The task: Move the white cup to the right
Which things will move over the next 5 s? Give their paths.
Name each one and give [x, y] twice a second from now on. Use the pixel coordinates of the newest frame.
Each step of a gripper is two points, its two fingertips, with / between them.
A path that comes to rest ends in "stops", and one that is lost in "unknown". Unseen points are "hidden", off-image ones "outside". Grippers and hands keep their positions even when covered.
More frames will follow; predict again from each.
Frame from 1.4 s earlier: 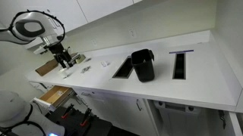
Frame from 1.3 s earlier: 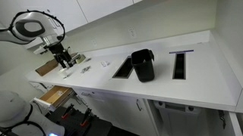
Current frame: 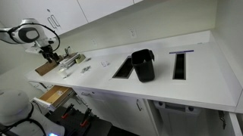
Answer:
white cup: [64, 73] [64, 73] [64, 73] [64, 73] [64, 73] [64, 73] [64, 73] [64, 73] [64, 72] [68, 70] [77, 65]
gripper: [59, 64]/[51, 63] [60, 65]/[54, 64] [61, 65]/[54, 64] [61, 64]/[54, 64] [59, 64]/[53, 65] [63, 67]/[57, 67] [66, 69]/[60, 69] [66, 71]/[63, 71] [65, 71]/[65, 71] [65, 68]/[65, 68] [75, 62]/[75, 62]

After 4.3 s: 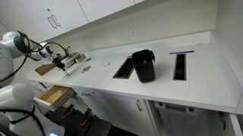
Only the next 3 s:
white cup: [65, 72] [74, 67] [83, 63] [89, 64] stops
gripper: [65, 70]/[64, 70] [71, 64]/[71, 64] [83, 61]/[83, 61] [89, 63]/[88, 63] [90, 65]/[90, 64] [88, 65]/[88, 62] [81, 60]/[80, 57]

